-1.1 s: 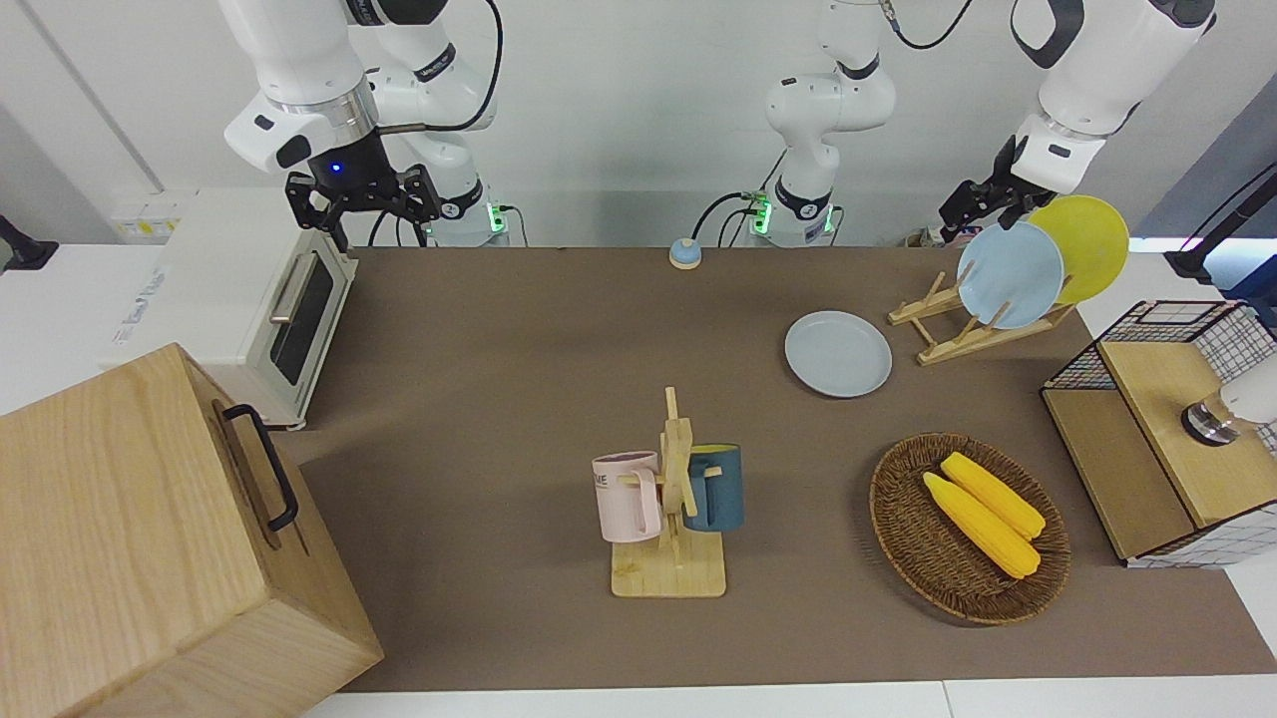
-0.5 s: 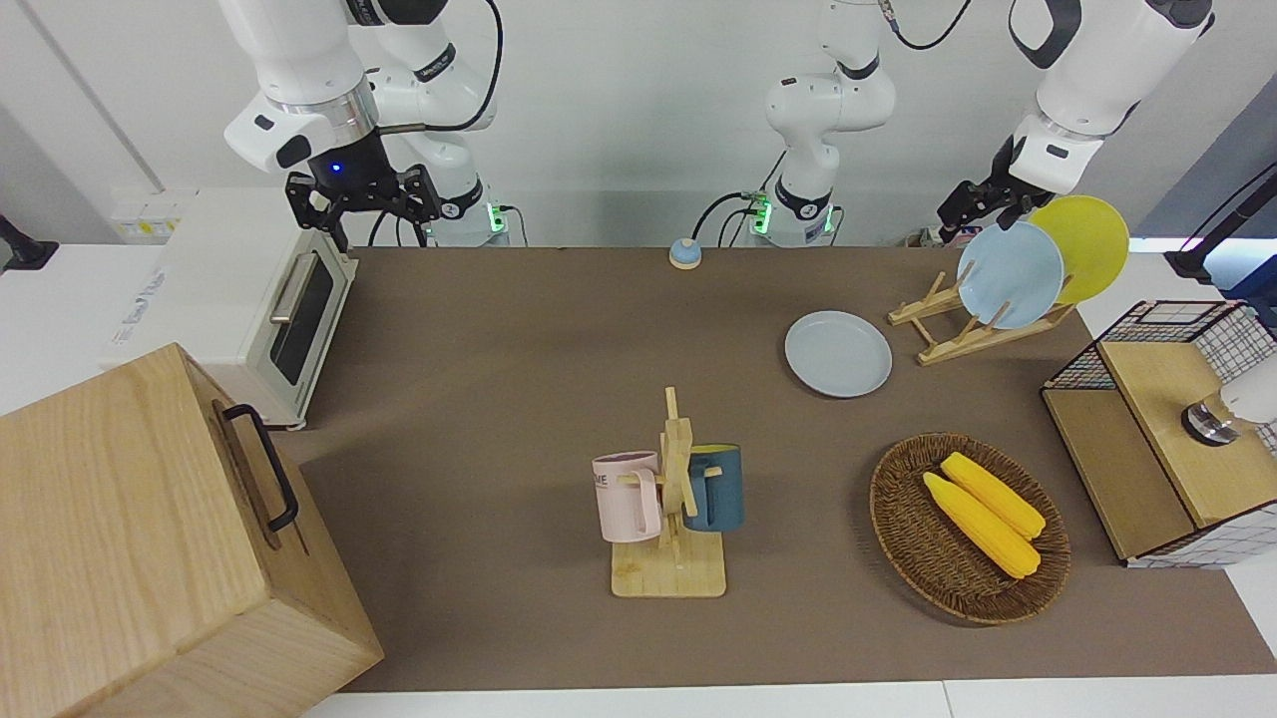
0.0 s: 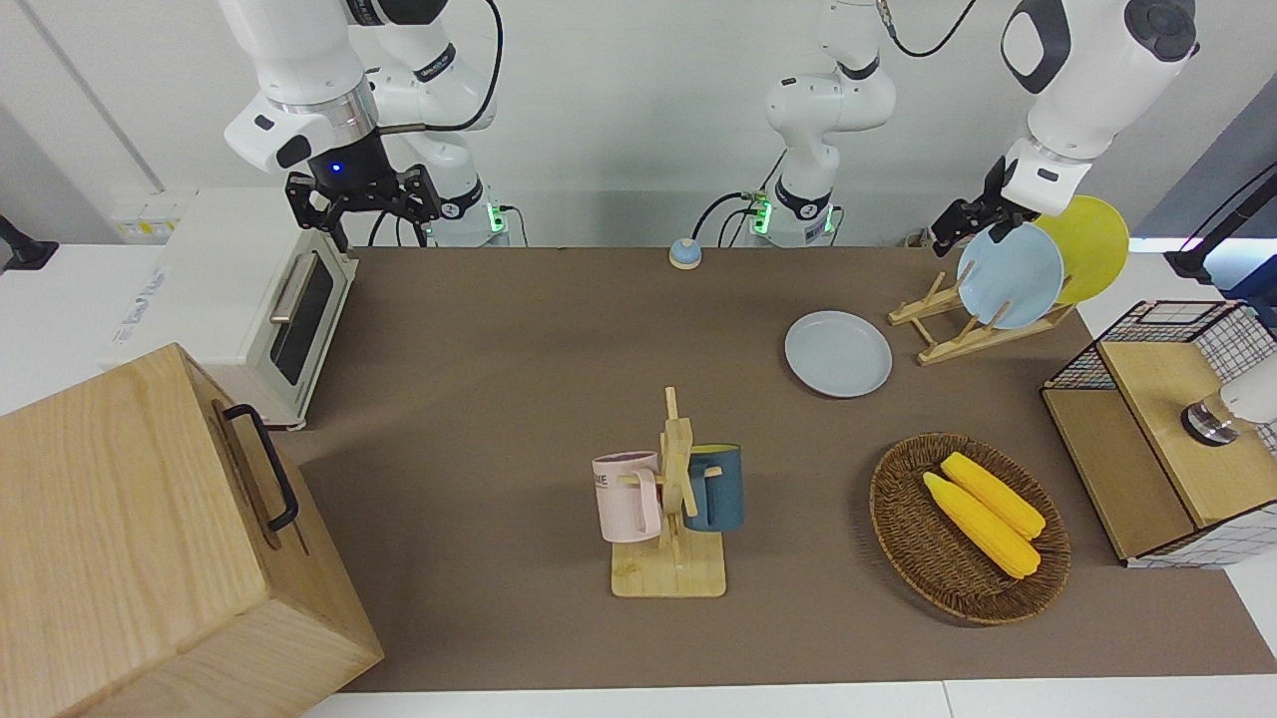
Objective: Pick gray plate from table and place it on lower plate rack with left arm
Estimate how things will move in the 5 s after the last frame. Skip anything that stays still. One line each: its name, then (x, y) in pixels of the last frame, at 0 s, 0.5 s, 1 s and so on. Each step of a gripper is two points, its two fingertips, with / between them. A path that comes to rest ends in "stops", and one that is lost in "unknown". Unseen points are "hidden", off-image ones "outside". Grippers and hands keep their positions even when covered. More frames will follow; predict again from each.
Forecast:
gray plate: (838, 353) (838, 353) (838, 353) (838, 353) (838, 353) (835, 356) (839, 356) (861, 347) (913, 319) (938, 302) (954, 290)
right gripper: (938, 255)/(994, 241) (914, 287)/(964, 279) (872, 319)/(918, 309) (864, 334)/(891, 322) (864, 345)/(874, 335) (872, 341)/(873, 334) (878, 337)/(877, 330) (897, 323)/(896, 315) (940, 289)/(940, 284) (953, 274)/(957, 272) (956, 262)/(961, 260)

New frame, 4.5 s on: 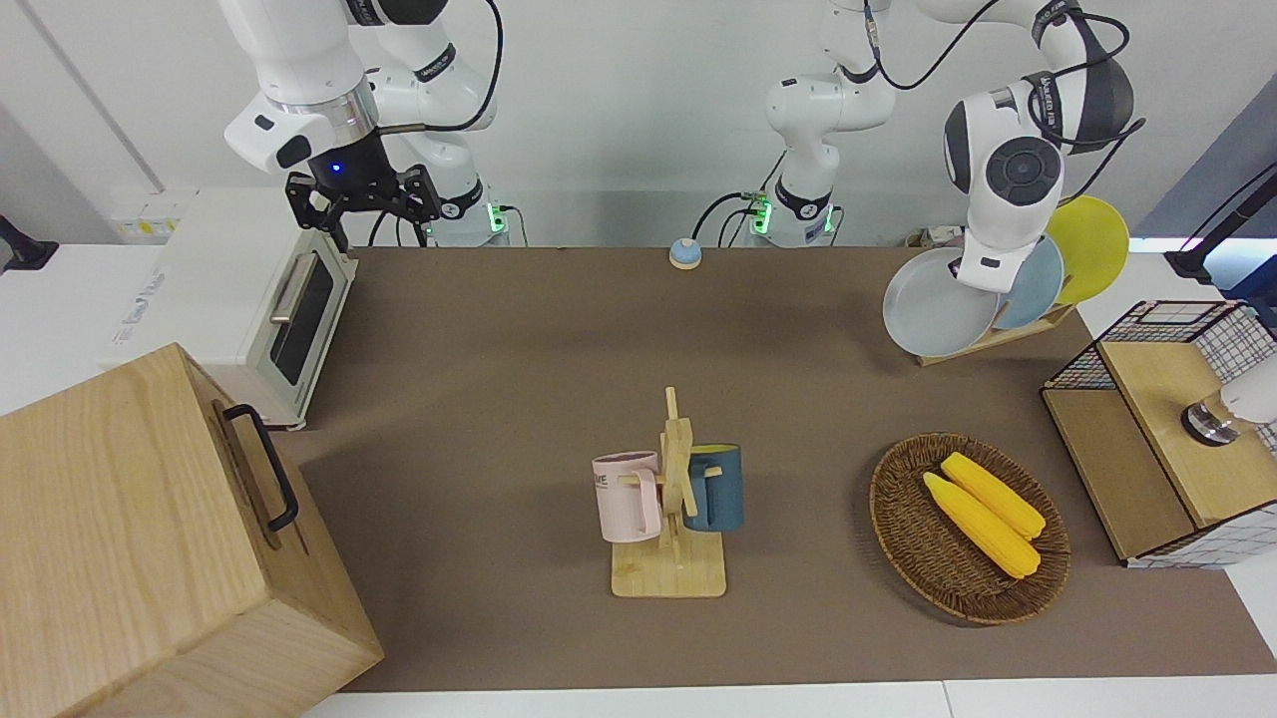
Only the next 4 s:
gray plate: (940, 301) (955, 289) (960, 286) (952, 297) stops
right gripper: (954, 273)/(958, 271) (956, 261)/(962, 259) (953, 258)/(960, 256) (940, 271)/(950, 269) (926, 280)/(956, 275) (908, 299)/(950, 288) (937, 265)/(994, 244) (979, 240)/(1040, 235) (974, 235)/(1036, 231)

